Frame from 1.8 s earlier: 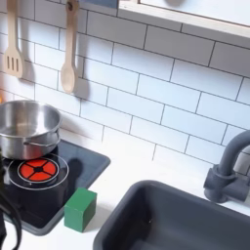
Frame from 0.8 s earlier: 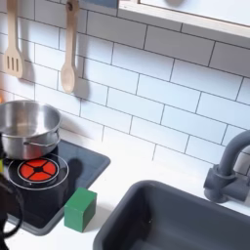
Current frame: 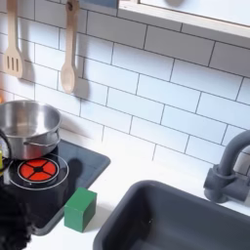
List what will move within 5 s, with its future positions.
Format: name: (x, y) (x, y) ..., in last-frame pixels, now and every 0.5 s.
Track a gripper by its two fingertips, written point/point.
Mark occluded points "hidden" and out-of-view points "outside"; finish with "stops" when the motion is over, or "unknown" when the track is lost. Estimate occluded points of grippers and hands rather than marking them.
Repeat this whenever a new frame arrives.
gripper: outside outside/(12, 220) outside/(8, 207) outside/(16, 204) outside/(20, 195) outside/(20, 195) outside/(20, 195) outside/(25, 179) (0, 154)/(40, 151) (15, 140)/(51, 136) (20, 134)/(55, 130)

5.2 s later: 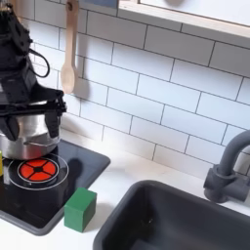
stainless steel pot: (27, 129) (27, 129) (27, 129) (27, 129) (27, 129) (27, 129) (27, 129) (25, 130) (22, 131) (21, 132) (20, 132)
gripper: (22, 132)/(56, 128) (26, 125)/(58, 122) (31, 119)/(62, 117) (33, 116)/(62, 114) (31, 116)/(60, 115) (31, 124)/(59, 124) (30, 129)/(58, 129) (29, 133)/(57, 133) (28, 137)/(57, 137) (29, 133)/(57, 130) (30, 122)/(57, 117)

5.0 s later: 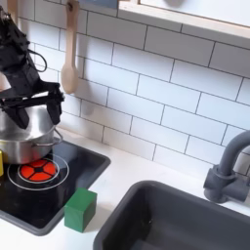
stainless steel pot: (20, 132) (20, 132) (26, 127) (24, 125) (18, 128) (16, 133) (20, 136) (23, 140) (28, 144) (32, 147) (33, 149)
gripper: (30, 122)/(57, 117) (31, 123)/(58, 118) (38, 136)/(65, 133) (46, 139)/(64, 138) (51, 128)/(55, 128) (52, 125)/(53, 125) (53, 128)/(54, 127) (61, 137)/(62, 136) (68, 142)/(69, 142) (70, 145)/(72, 145) (68, 147)/(73, 147)

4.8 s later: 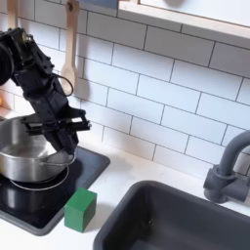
gripper: (70, 146)/(72, 146) (62, 147)/(78, 146) (58, 141)/(85, 139) (58, 127)/(86, 130) (54, 118)/(83, 122) (53, 114)/(80, 119) (39, 113)/(67, 117) (30, 119)/(59, 123) (28, 125)/(57, 130) (25, 129)/(53, 133) (24, 137)/(51, 142)

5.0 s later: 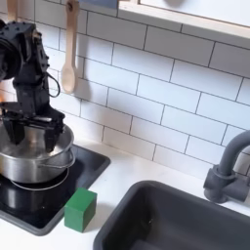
stainless steel pot: (33, 150) (33, 150) (33, 149) (31, 146) (28, 142) (23, 137) (20, 133) (16, 131) stops
gripper: (24, 137)/(51, 142) (22, 144)/(50, 150) (23, 144)/(50, 149) (18, 136)/(46, 141) (15, 132)/(42, 135) (11, 126)/(38, 129) (9, 121)/(36, 124) (7, 128)/(33, 131) (10, 113)/(39, 115) (12, 112)/(41, 113) (12, 117)/(41, 118)

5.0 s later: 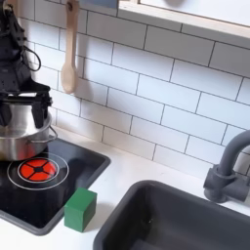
gripper: (12, 117)/(41, 118) (9, 125)/(39, 127) (7, 136)/(38, 137) (12, 142)/(44, 146) (16, 148)/(48, 154) (21, 159)/(54, 168) (35, 169)/(70, 181) (41, 162)/(77, 173) (51, 157)/(87, 168) (54, 151)/(91, 161) (55, 152)/(91, 163)

